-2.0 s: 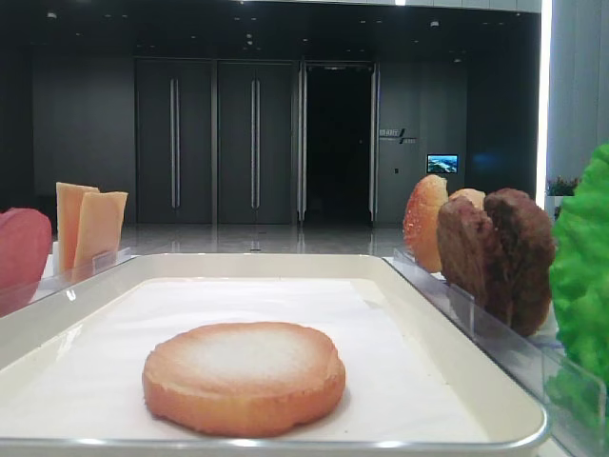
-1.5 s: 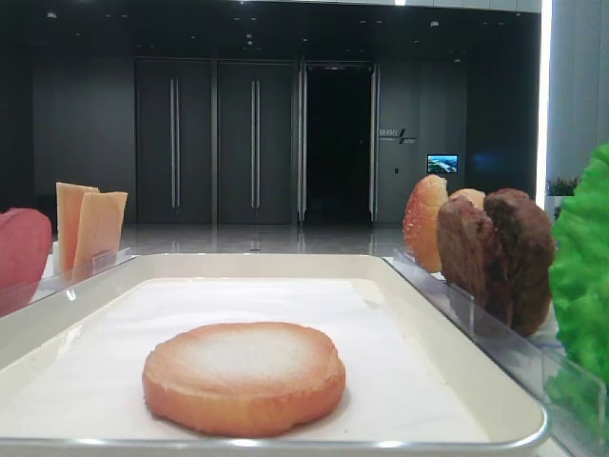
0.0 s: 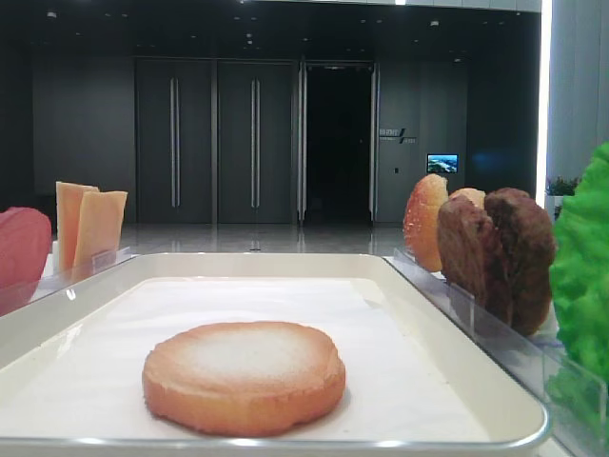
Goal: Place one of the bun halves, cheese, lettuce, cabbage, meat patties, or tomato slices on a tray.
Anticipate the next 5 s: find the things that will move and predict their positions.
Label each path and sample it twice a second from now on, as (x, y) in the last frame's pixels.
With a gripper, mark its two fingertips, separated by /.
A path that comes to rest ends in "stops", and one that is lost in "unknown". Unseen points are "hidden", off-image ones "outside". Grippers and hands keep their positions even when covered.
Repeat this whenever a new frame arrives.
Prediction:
green lettuce leaf: (599, 267) (599, 267) (599, 267) (599, 267) (599, 267) (602, 260) (596, 234) (502, 94) (370, 84) (249, 82) (176, 106)
black two-finger gripper: outside outside outside (592, 123)/(607, 129) (586, 144)/(607, 152) outside outside outside outside outside outside

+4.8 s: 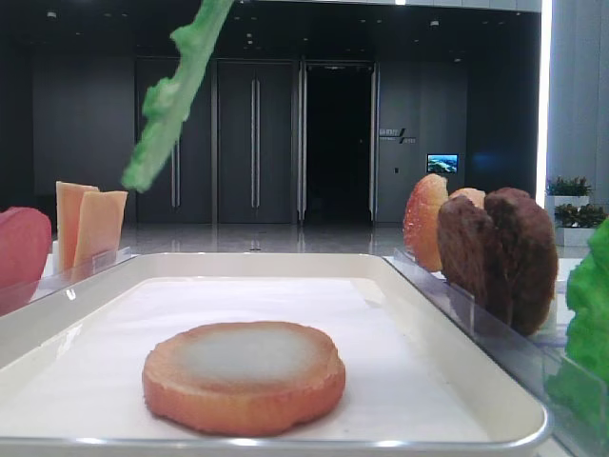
green lettuce leaf: (179, 89) (168, 142) (133, 214) (137, 255) (173, 275) (196, 286) (212, 296) (215, 296) (216, 296) (234, 311) (243, 323)
toasted bottom bun half: (244, 378) (244, 378) (244, 378) (244, 378) (244, 378) (244, 378) (251, 378) (253, 378) (254, 378) (260, 378) (261, 378)
black two-finger gripper: outside (202, 16)/(221, 49) (181, 89)/(199, 121) (181, 134)/(198, 164) (212, 162)/(233, 186) (234, 183)/(256, 200) (264, 198)/(285, 212) (265, 198)/(287, 212) (266, 199)/(289, 213) (266, 203)/(321, 223) (273, 152)/(356, 175)

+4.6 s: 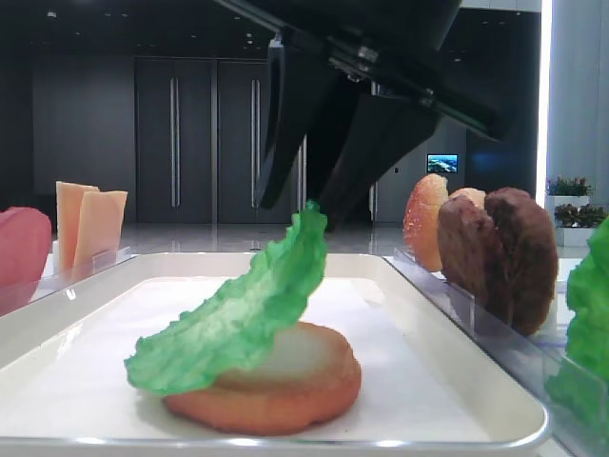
green lettuce leaf: (237, 313) (244, 325) (251, 336) (258, 347) stops
black two-finger gripper: (265, 204)/(325, 225) (275, 145)/(360, 168) (284, 86)/(394, 111) (293, 27)/(429, 55) (320, 10)/(448, 24) (338, 0)/(460, 5) outside outside outside outside outside

